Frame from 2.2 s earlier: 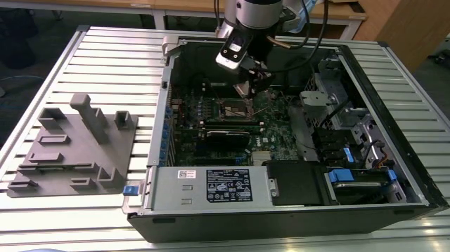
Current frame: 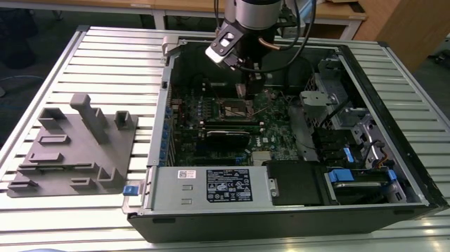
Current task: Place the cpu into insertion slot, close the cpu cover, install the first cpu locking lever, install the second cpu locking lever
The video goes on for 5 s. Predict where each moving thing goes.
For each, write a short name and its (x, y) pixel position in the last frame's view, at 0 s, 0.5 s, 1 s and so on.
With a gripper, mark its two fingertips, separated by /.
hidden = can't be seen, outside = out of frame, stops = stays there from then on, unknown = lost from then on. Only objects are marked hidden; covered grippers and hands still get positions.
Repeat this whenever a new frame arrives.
square silver CPU: (244, 92) (243, 93) (242, 93) (241, 94) (241, 95) (240, 96) (239, 96) (238, 96) (237, 98) stops
gripper: (249, 104)/(246, 90) (249, 104)/(245, 90) (248, 105)/(246, 92) (245, 106)/(243, 93) (244, 108)/(242, 94) (244, 108)/(242, 95) (243, 108)/(241, 95) (241, 109)/(239, 96) (240, 112)/(238, 98) stops

